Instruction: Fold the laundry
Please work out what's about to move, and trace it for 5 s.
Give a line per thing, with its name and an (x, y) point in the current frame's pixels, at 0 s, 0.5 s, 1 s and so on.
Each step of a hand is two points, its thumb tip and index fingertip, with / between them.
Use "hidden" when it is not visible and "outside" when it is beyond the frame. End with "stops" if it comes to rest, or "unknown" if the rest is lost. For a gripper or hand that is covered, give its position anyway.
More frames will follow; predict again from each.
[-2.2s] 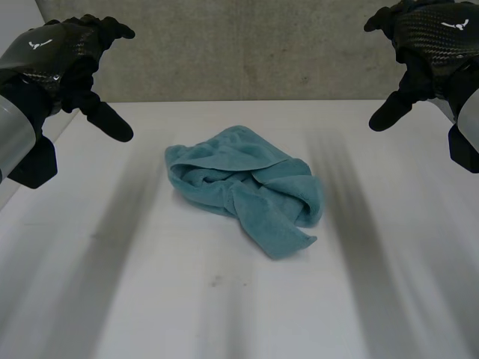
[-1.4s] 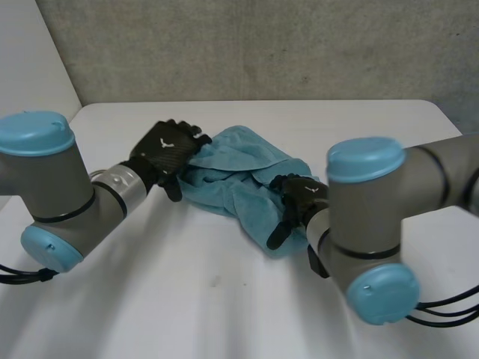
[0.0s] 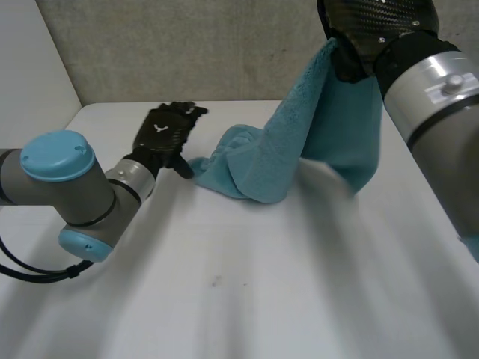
teal towel: (299, 138) (278, 107) (256, 75) (242, 83) (239, 149) (236, 215) (234, 216) (234, 217) (231, 217) (231, 220) (240, 222)
left robot hand: (189, 175)/(205, 111) outside outside outside outside (184, 226)/(195, 159) (186, 213)/(207, 167) (185, 202)/(209, 177) (170, 181)/(187, 166) (120, 188)/(135, 172) (72, 227)/(83, 212)
right robot hand: (341, 69)/(334, 49) outside outside outside outside (373, 193)/(370, 178) (372, 200)/(368, 184) (372, 204)/(367, 187) (379, 196)/(373, 180) (397, 202)/(387, 186) (419, 219)/(403, 202)

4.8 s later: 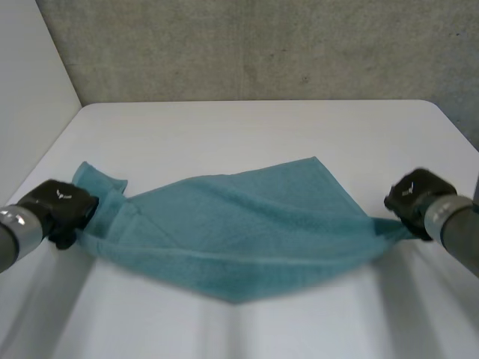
teal towel: (239, 228) (242, 213) (244, 197) (247, 182) (256, 187) (252, 41) (255, 136) (265, 210) (273, 202) (272, 194) (272, 194)
left robot hand: (76, 235)/(88, 220) (65, 215)/(75, 200) (53, 196)/(62, 180) (42, 177)/(49, 160) (86, 153)/(94, 139) outside (115, 190)/(120, 175) (93, 249)/(103, 232) (123, 180)/(132, 156) (136, 161)/(151, 104) (128, 177)/(141, 108)
right robot hand: (410, 230)/(394, 213) (432, 202)/(417, 185) (454, 174)/(440, 156) (476, 146)/(463, 127) (455, 141)/(443, 125) outside (403, 194)/(394, 175) (461, 235)/(446, 219) (435, 177)/(427, 155) (420, 152)/(417, 108) (444, 161)/(440, 98)

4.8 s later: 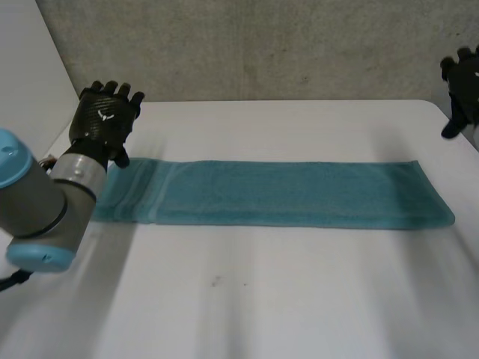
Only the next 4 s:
teal towel: (272, 194) (272, 194) (282, 195) (306, 202) (301, 206) (273, 207) (258, 207) (247, 207) (236, 207)
left robot hand: (123, 163)/(140, 96) (135, 197)/(142, 127) (140, 214)/(143, 143) (138, 214)/(141, 143) (156, 210)/(162, 139) (189, 205)/(201, 134) (203, 207)/(214, 138) (212, 211)/(221, 146) (221, 215)/(228, 153)
right robot hand: (447, 134)/(446, 62) (439, 201)/(430, 152) (459, 218)/(452, 192) (443, 166)/(435, 147) (392, 164)/(380, 130) (342, 211)/(327, 154) (314, 220)/(299, 160) (291, 219)/(277, 161) (268, 218)/(254, 162)

